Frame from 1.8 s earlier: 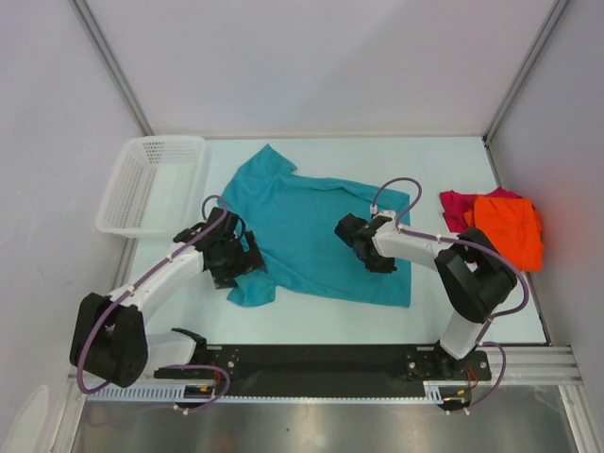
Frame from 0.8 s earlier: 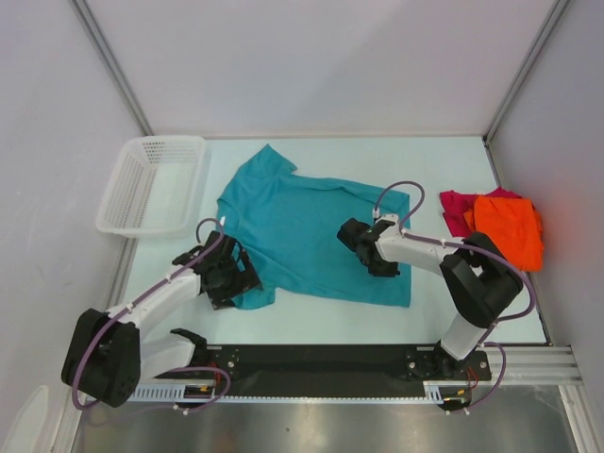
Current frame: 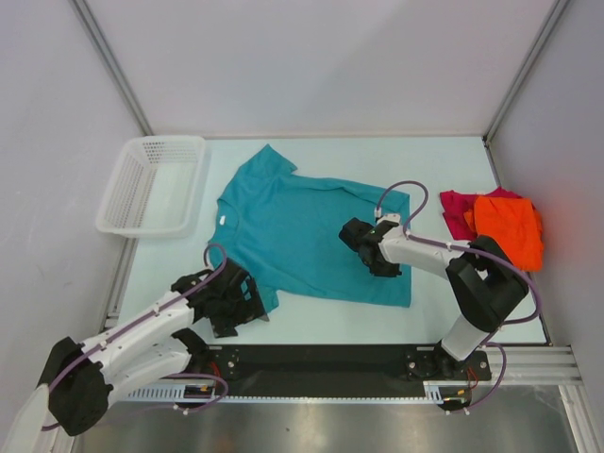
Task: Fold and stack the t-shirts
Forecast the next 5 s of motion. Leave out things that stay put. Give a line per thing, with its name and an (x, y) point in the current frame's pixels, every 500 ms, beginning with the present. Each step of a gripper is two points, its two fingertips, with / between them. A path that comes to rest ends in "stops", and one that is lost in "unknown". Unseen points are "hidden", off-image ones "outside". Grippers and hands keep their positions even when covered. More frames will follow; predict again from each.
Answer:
robot's left gripper: (237, 332)/(266, 318) (237, 312)/(267, 299) (245, 300)/(276, 289) (244, 306)/(273, 294) (235, 326)/(264, 310) (229, 314)/(260, 299) (251, 251)/(282, 241) (244, 221)/(273, 211) (240, 188)/(268, 178) (233, 158)/(261, 156) (219, 165)/(246, 163)
robot's right gripper: (393, 273)/(393, 273) (393, 273)/(393, 273) (394, 272)/(394, 272) (398, 274)/(398, 274) (400, 275)/(400, 275) (398, 273)/(398, 273) (390, 218)/(393, 219) (390, 201)/(393, 201) (392, 187)/(395, 188) (393, 200)/(396, 201) (374, 212)/(378, 212)

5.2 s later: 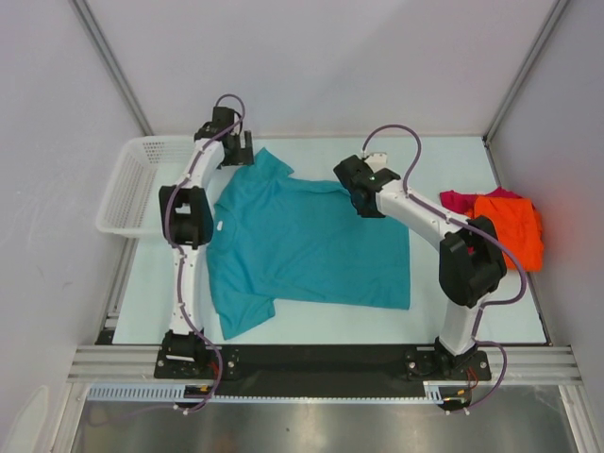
teal t-shirt: (301, 243) (301, 243) (301, 243) (301, 243) (301, 243) (301, 243) (302, 244) (304, 247) (308, 251) stops
robot's left gripper: (222, 168)/(249, 166) (231, 176)/(257, 172) (238, 176)/(257, 172) (242, 177)/(255, 174) (246, 180)/(254, 179) (246, 170)/(246, 170) (246, 180)/(246, 180) (254, 186)/(254, 186) (270, 216)/(270, 216) (260, 214)/(285, 215) (250, 202)/(272, 201)
robot's right gripper: (377, 212)/(381, 212) (378, 215)/(382, 215) (377, 217)/(381, 217) (378, 222)/(381, 222) (376, 224)/(380, 224) (377, 227)/(381, 227) (378, 226)/(381, 226) (379, 230)/(382, 230) stops

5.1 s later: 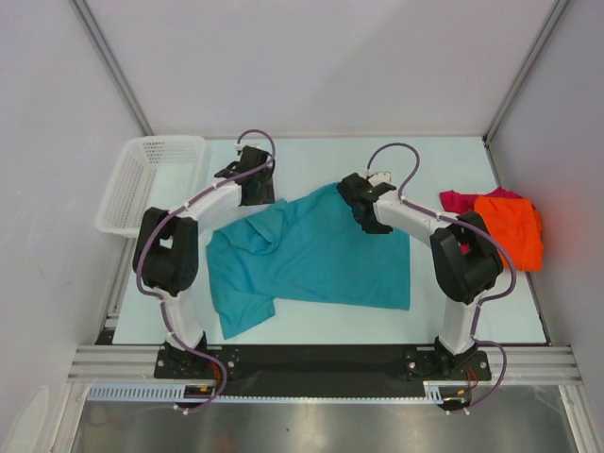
robot's left gripper: (245, 202)/(267, 200) (242, 214)/(263, 211) (245, 216)/(261, 213) (251, 216)/(262, 214) (260, 217)/(260, 217) (250, 217)/(265, 215) (244, 224)/(261, 221) (247, 227)/(259, 225) (256, 228)/(256, 228) (257, 225)/(257, 225) (255, 203)/(255, 203)
robot's right gripper: (383, 230)/(386, 230) (381, 231)/(384, 231) (380, 235)/(383, 235) (384, 234)/(387, 234) (388, 222)/(391, 222) (392, 194)/(395, 194) (392, 209)/(396, 209) (394, 211)/(396, 211) (395, 211)/(395, 211) (397, 210)/(397, 210) (400, 201)/(400, 201)

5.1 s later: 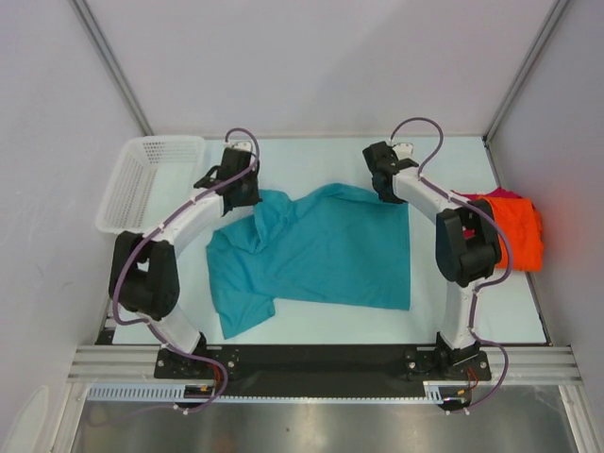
teal t-shirt: (309, 252) (305, 248) (299, 254) (301, 258) (302, 262) (303, 264) (303, 264) (303, 264) (304, 265) (307, 267) (309, 269)
robot's left gripper: (255, 199)/(255, 199) (251, 171)/(251, 171) (229, 181)/(229, 181) (228, 212)/(228, 212) (213, 225)/(236, 228) (220, 227)/(242, 229) (225, 234)/(246, 233) (244, 237)/(259, 236) (251, 250)/(265, 249) (261, 264)/(275, 264) (252, 280)/(265, 280)
robot's right gripper: (401, 200)/(401, 200) (405, 197)/(405, 197) (409, 206)/(409, 206) (402, 228)/(402, 228) (397, 241)/(400, 241) (393, 238)/(398, 238) (386, 240)/(391, 240) (373, 236)/(378, 236) (376, 237)/(380, 237) stops

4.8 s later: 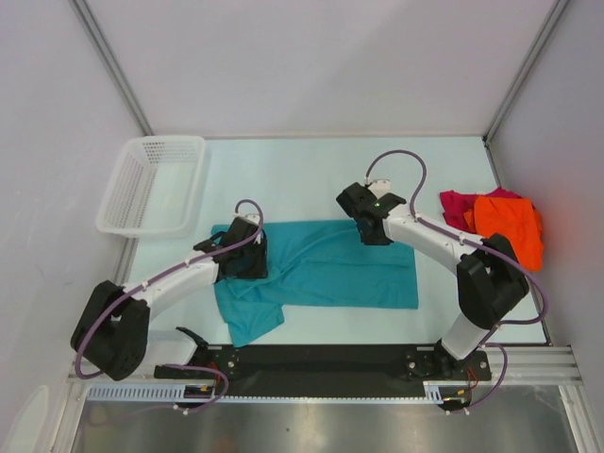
robot's left gripper: (253, 273)/(267, 273) (260, 288)/(273, 289) (258, 269)/(273, 269) (249, 266)/(261, 265) (221, 246)/(236, 242) (207, 219)/(222, 215) (212, 233)/(226, 229) (212, 239)/(226, 234) (213, 244)/(227, 239) (215, 245)/(227, 240) (218, 244)/(224, 242)

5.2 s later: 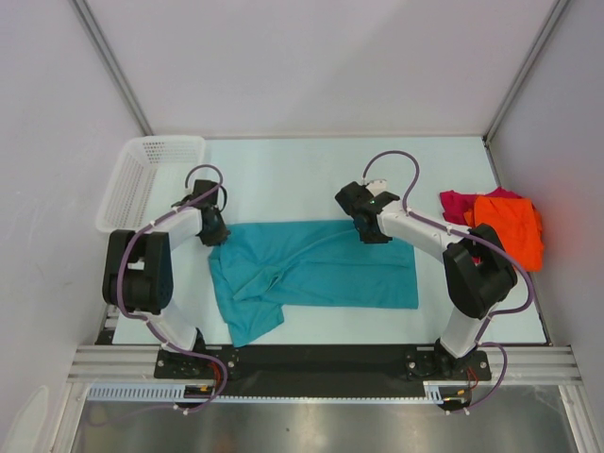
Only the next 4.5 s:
robot's left gripper: (219, 243)/(221, 242) (218, 224)/(218, 224) (218, 216)/(218, 215) (204, 216)/(232, 205) (205, 209)/(233, 199) (205, 216)/(234, 206) (207, 219)/(235, 209) (213, 219)/(241, 210) (218, 218)/(246, 209) (223, 219)/(252, 211)
robot's right gripper: (379, 239)/(382, 239) (379, 239)/(382, 239) (381, 238)/(384, 238) (381, 239)/(384, 239) (370, 221)/(373, 221) (370, 210)/(373, 210) (386, 214)/(389, 214) (412, 217)/(416, 218) (410, 222)/(414, 222) (408, 223)/(412, 224)

